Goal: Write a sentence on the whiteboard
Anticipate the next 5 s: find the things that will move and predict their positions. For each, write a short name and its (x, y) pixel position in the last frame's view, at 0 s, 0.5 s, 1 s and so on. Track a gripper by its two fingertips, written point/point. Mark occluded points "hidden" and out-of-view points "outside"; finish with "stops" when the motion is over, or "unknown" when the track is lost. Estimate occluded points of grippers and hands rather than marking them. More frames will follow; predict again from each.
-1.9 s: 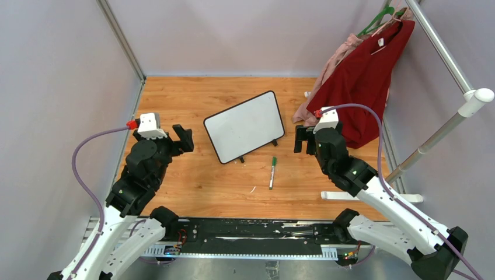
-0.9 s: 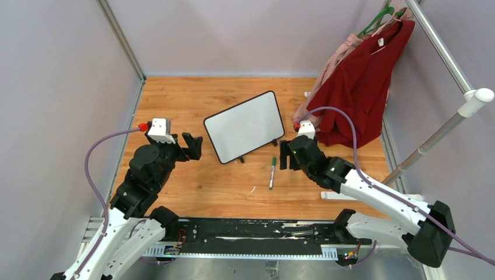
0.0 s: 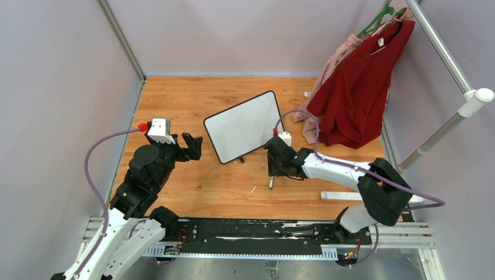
white marker: (272, 175) (273, 175) (275, 176) (275, 177) (273, 174) (262, 165) (250, 162) (245, 163) (239, 164) stops
green marker cap: hidden hidden hidden hidden (268, 158) (255, 149) (243, 145) (237, 147) (231, 148) (230, 147) (229, 145)
robot's left gripper: (177, 135)/(201, 136) (176, 135)/(200, 136) (175, 135)/(199, 136) (175, 135)/(199, 136) (176, 136)/(199, 135) (202, 134)/(220, 138) (222, 137)/(232, 143) (230, 140)/(237, 144) (233, 141)/(235, 143) stops
robot's right gripper: (271, 171)/(281, 170) (271, 175)/(278, 174) (274, 175)/(276, 175) (276, 178)/(277, 178) (274, 175)/(274, 175) (262, 167)/(262, 167) (252, 163)/(252, 163) (244, 163)/(244, 163) (239, 165)/(239, 165) (239, 165)/(239, 165) (235, 169)/(243, 159)

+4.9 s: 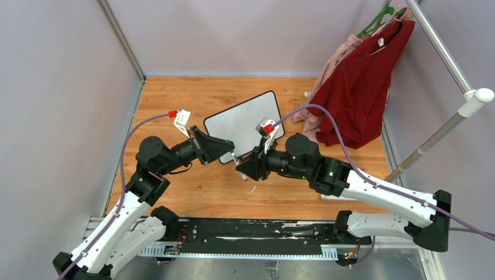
white marker: (238, 163) (224, 161) (216, 163) (212, 165) (211, 166) (211, 166) (211, 166) (211, 166) (210, 164) (222, 166) (229, 165)
green marker cap: (230, 145) (218, 146) (211, 149) (209, 151) (208, 152) (208, 152) (208, 152) (208, 152) (206, 150) (217, 152) (220, 149)
robot's left gripper: (233, 145)/(234, 145) (221, 145)/(222, 145) (214, 149)/(215, 149) (211, 151)/(212, 152) (210, 151)/(211, 152) (210, 151)/(211, 152) (210, 151)/(211, 152) (211, 152)/(211, 152) (210, 150)/(211, 151) (219, 147)/(219, 147) (224, 145)/(225, 145)
robot's right gripper: (236, 168)/(240, 162) (263, 155)/(276, 148) (271, 154)/(289, 149) (270, 146)/(284, 143) (271, 144)/(280, 141) (273, 143)/(276, 143) (276, 145)/(278, 145) (274, 147)/(282, 145) (276, 146)/(289, 144) (266, 152)/(277, 148) (237, 167)/(245, 159)

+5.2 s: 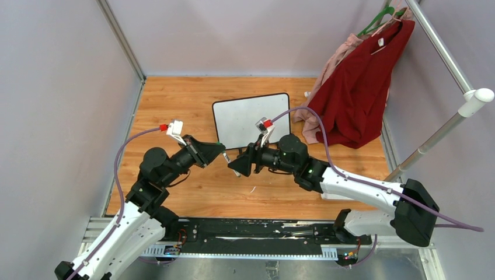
white marker: (230, 163) (230, 164) (246, 166) (261, 168) (276, 170) (285, 171) (292, 172) (293, 172) (294, 171) (293, 171) (288, 171)
green marker cap: (220, 148) (220, 148) (216, 150) (212, 152) (208, 155) hidden hidden hidden (239, 180) stops
robot's left gripper: (223, 145)/(224, 146) (223, 146)/(224, 146) (223, 147)/(223, 147) (212, 138)/(212, 138) (207, 149)/(208, 149) (227, 171)/(228, 171) (236, 180)/(237, 180) (238, 180)/(241, 181) (238, 180)/(243, 180) (235, 176)/(244, 177) (230, 156)/(243, 158)
robot's right gripper: (228, 165)/(236, 158) (222, 161)/(224, 159) (225, 163)/(225, 163) (237, 171)/(237, 171) (270, 166)/(270, 165) (288, 168)/(288, 168) (289, 167)/(290, 167) (290, 167)/(290, 166) (291, 166)/(291, 166) (291, 166)/(292, 166) (285, 166)/(286, 165)

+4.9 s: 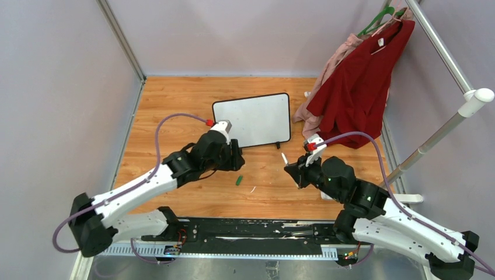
white marker: (291, 170) (273, 173) (261, 178) (260, 180) (260, 181) (260, 181) (260, 181) (252, 167) (243, 147) (237, 137) (237, 137)
robot's left gripper: (232, 160)/(244, 161) (220, 145)/(231, 155) (242, 159)/(245, 177) (248, 163)/(249, 175) (250, 169)/(250, 173) (250, 170)/(250, 175) (250, 172)/(250, 173) (236, 154)/(236, 155) (224, 135)/(224, 136) (221, 132)/(221, 133) (220, 132)/(220, 132)
robot's right gripper: (287, 166)/(287, 166) (268, 169)/(269, 169) (255, 177)/(255, 176) (253, 180)/(253, 180) (252, 181)/(252, 181) (252, 181)/(252, 181) (252, 181)/(252, 180) (250, 179)/(253, 157) (236, 146)/(241, 134) (233, 139)/(235, 132) (231, 140)/(232, 136)

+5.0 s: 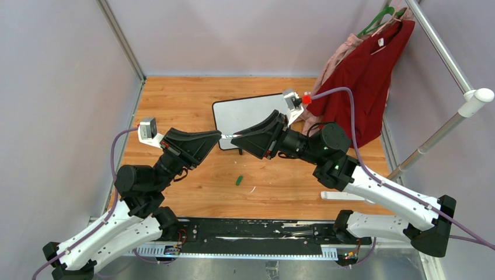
white marker: (237, 137) (237, 137) (239, 139) (239, 140) (238, 140) (280, 129) (289, 136) (287, 137) (299, 140) (296, 143) (296, 143)
robot's left gripper: (220, 132)/(220, 132) (221, 132)/(221, 133) (223, 133)/(223, 134) (224, 133)/(223, 134) (223, 129)/(223, 138) (197, 132)/(211, 137) (196, 130)/(217, 130) (207, 136)/(222, 131) (205, 136)/(223, 132) (202, 130)/(218, 124) (204, 122)/(218, 116)
robot's right gripper: (231, 140)/(232, 136) (232, 141)/(234, 135) (234, 138)/(236, 134) (235, 138)/(236, 136) (241, 139)/(241, 137) (279, 129)/(281, 127) (286, 134)/(288, 133) (283, 133)/(285, 132) (297, 136)/(299, 135) (293, 140)/(295, 139) (295, 140)/(297, 139)

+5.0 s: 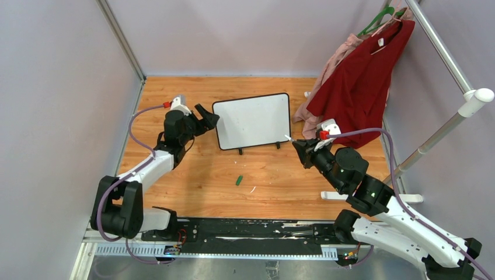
white marker: (296, 143) (296, 143) (296, 144) (295, 145) (295, 145) (293, 145) (289, 145) (288, 146) (286, 147) (280, 146) (271, 144)
robot's left gripper: (204, 122)/(218, 116) (215, 122)/(226, 117) (220, 125)/(229, 120) (221, 129)/(230, 124) (211, 126)/(221, 121) (211, 127)/(220, 123) (208, 118)/(219, 117) (184, 112)/(201, 109) (199, 120)/(213, 117) (209, 120)/(218, 119) (213, 123)/(218, 123)
robot's right gripper: (295, 140)/(297, 139) (294, 141)/(297, 140) (294, 141)/(296, 140) (293, 141)/(295, 140) (293, 141)/(295, 140) (291, 142)/(293, 141) (287, 143)/(289, 142) (286, 144)/(287, 142) (284, 144)/(286, 143) (277, 144)/(278, 142) (268, 142)/(270, 140)

